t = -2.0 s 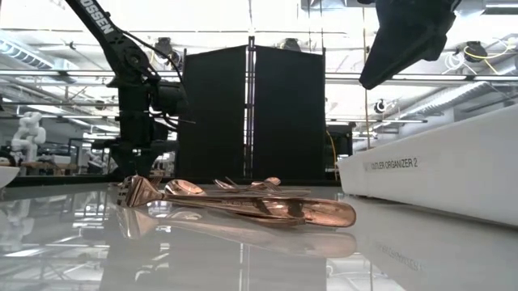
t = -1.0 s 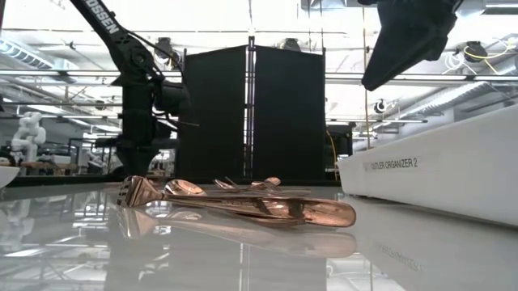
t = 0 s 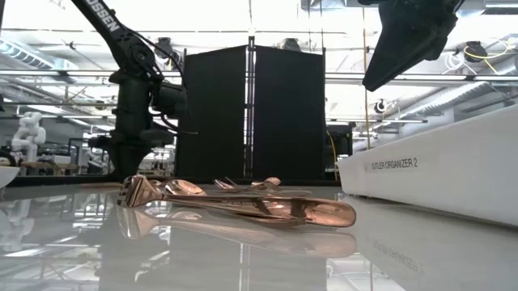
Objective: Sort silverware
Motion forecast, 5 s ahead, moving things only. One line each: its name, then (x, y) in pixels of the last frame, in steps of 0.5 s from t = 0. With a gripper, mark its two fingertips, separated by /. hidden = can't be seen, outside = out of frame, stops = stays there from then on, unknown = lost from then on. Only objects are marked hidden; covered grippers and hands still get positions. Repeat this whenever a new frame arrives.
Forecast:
copper knife: (141, 185) (88, 187) (61, 188) (60, 188) (62, 187) (61, 187) (60, 187) (60, 187) (60, 187) (56, 186) (55, 185)
robot's left gripper: (124, 183)/(126, 183) (82, 183)/(84, 183) (74, 181)/(75, 181) (69, 174)/(70, 175) (82, 178)/(86, 178) (67, 186)/(70, 187) (68, 189)/(72, 189) (69, 189)/(71, 189) (71, 186)/(72, 186) (67, 184)/(68, 184) (63, 182)/(63, 182)

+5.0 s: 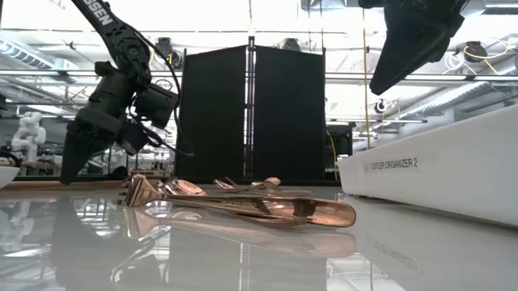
copper knife: (55, 185) (71, 186) (91, 188) (105, 188) (121, 187) stops
robot's left gripper: (63, 182)/(63, 182) (76, 185)/(76, 184) (97, 187)/(97, 186) (118, 190)/(117, 189) (127, 188)/(125, 187) (127, 187)/(125, 185) (122, 187)/(120, 185) (132, 167)/(130, 166) (129, 144)/(129, 143) (133, 143)/(136, 141) (136, 142)/(139, 139)
robot's right gripper: (372, 91)/(373, 94) (351, 78)/(351, 82) (240, 107)/(239, 106) (180, 152)/(182, 150) (172, 190)/(173, 186) (176, 194)/(177, 190) (153, 186)/(155, 182) (143, 171)/(145, 168) (131, 132)/(132, 131) (128, 125)/(129, 124) (129, 148)/(129, 148)

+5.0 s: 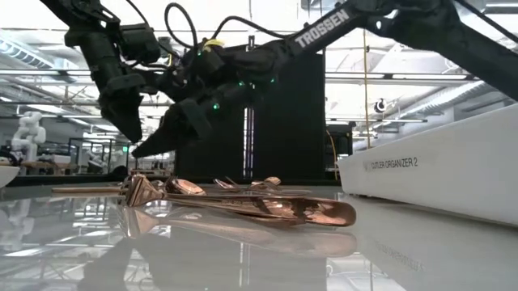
copper knife: (118, 190) (118, 190) (118, 190) (119, 190) (120, 190) (121, 190) (121, 186) (135, 158) (189, 103) hidden hidden
robot's left gripper: (136, 142)/(139, 139) (139, 141)/(142, 138) (139, 141)/(142, 138) (139, 141)/(141, 138) (139, 141)/(141, 138) (139, 140)/(141, 137) (139, 134)/(140, 131) (140, 133)/(141, 130) (144, 132)/(144, 129) (150, 128)/(151, 126) (158, 124)/(160, 119)
robot's right gripper: (129, 148)/(129, 148) (126, 185)/(125, 185) (116, 146)/(114, 148) (126, 176)/(125, 176) (138, 197)/(138, 195) (140, 194)/(140, 194) (134, 183)/(134, 182) (132, 159)/(132, 159) (221, 84)/(219, 86) outside/(371, 1) outside

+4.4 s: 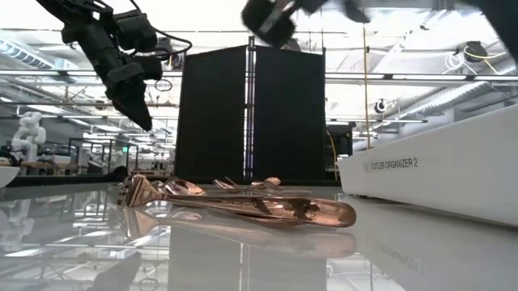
robot's left gripper: (149, 129)/(150, 126) (158, 124)/(160, 120) (169, 117)/(173, 111) (170, 116)/(174, 110) (171, 115)/(174, 109) (172, 114)/(175, 108) (208, 64)/(208, 52) (215, 53)/(215, 37) (173, 93)/(177, 80) (167, 124)/(170, 112) (193, 126)/(198, 117)
robot's right gripper: outside (506, 45)/(498, 50) (486, 62)/(478, 63) (510, 126)/(501, 127) (504, 155)/(488, 156) (507, 155)/(461, 157) (392, 63)/(368, 67) (343, 38)/(339, 43) (332, 86)/(335, 89) (349, 117)/(351, 118) (363, 119)/(366, 120)

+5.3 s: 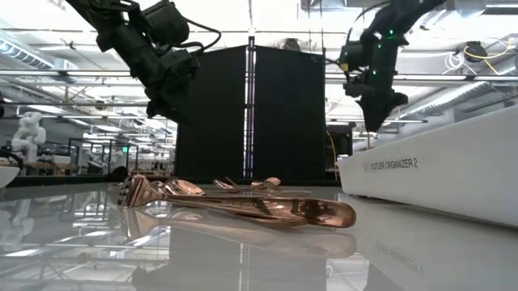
copper fork: hidden hidden hidden hidden hidden hidden hidden (330, 46) (317, 13) (303, 5) (286, 11)
robot's left gripper: (193, 127)/(198, 120) (191, 128)/(194, 123) (195, 126)/(198, 120) (199, 123)/(203, 116) (199, 122)/(203, 116) (203, 119)/(206, 114) (246, 32)/(244, 22) (250, 48)/(247, 36) (250, 1)/outside outside outside
robot's right gripper: (368, 132)/(373, 133) (388, 153)/(393, 151) (398, 173)/(404, 172) (400, 187)/(406, 185) (405, 190)/(406, 189) (389, 174)/(389, 174) (326, 76)/(326, 76) (316, 69)/(316, 69) outside outside outside

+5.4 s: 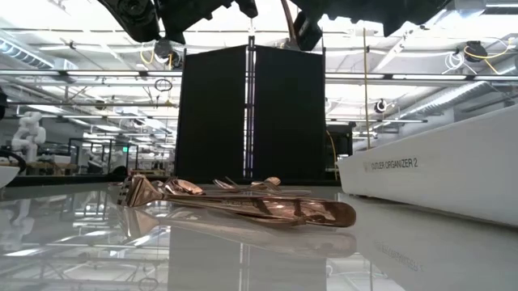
copper fork: (287, 12) (274, 18) (281, 43) (286, 54) (288, 62) (289, 67) (293, 74) (313, 79) (374, 80) (464, 85) hidden
robot's left gripper: outside outside (282, 5)/(282, 5) (282, 13)/(282, 13) (281, 30)/(281, 23) (264, 56)/(266, 49) (235, 68)/(237, 61) (217, 46)/(214, 36) (206, 32)/(200, 23) stops
robot's right gripper: outside outside (271, 42)/(272, 51) (275, 51)/(275, 53) (275, 56)/(275, 56) (277, 61)/(277, 61) (279, 66)/(279, 66) (287, 78)/(287, 78) (351, 68)/(351, 68) (459, 98)/(459, 98) (512, 157)/(512, 157)

